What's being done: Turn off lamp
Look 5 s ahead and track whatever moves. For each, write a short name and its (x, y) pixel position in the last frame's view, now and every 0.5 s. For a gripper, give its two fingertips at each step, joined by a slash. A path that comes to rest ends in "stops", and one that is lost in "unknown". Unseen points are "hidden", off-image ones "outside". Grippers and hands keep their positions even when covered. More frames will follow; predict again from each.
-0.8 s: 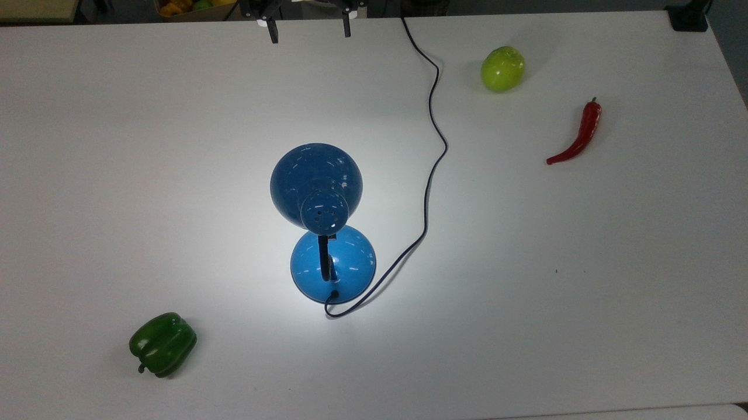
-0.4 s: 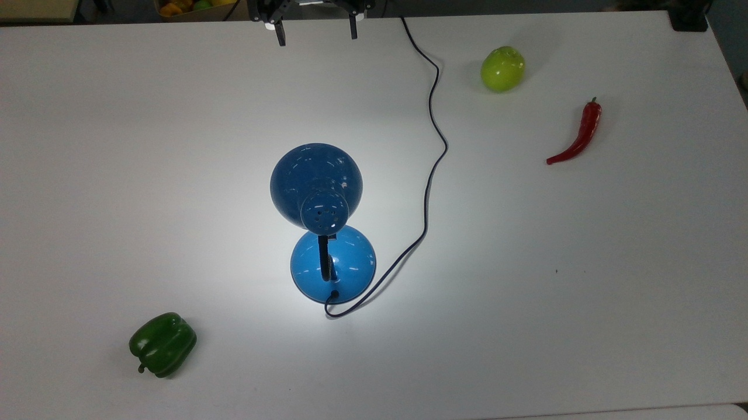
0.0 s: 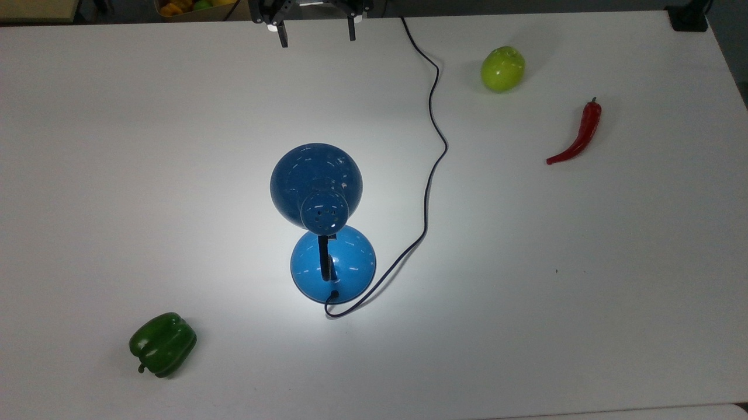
black two-finger robot gripper: (285, 47)/(353, 40) (307, 52)/(334, 50) (321, 62)/(330, 61) (330, 105)/(336, 104) (331, 146)/(337, 145) (332, 189)/(338, 188) (331, 213)/(337, 212) (330, 229)/(336, 227) (330, 235)/(335, 234) (329, 236)/(335, 235) (328, 225)/(335, 224)

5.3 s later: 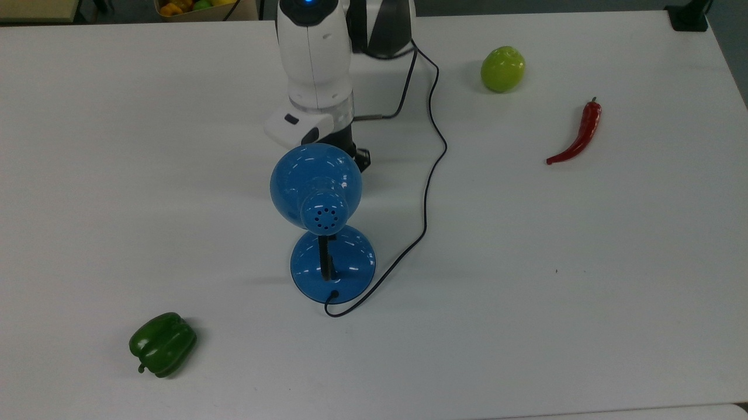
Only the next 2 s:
black two-finger robot gripper: (328, 207)/(335, 205) (312, 113)/(350, 109) (286, 22)/(351, 20) (280, 22)/(351, 22) (293, 42)/(365, 41)

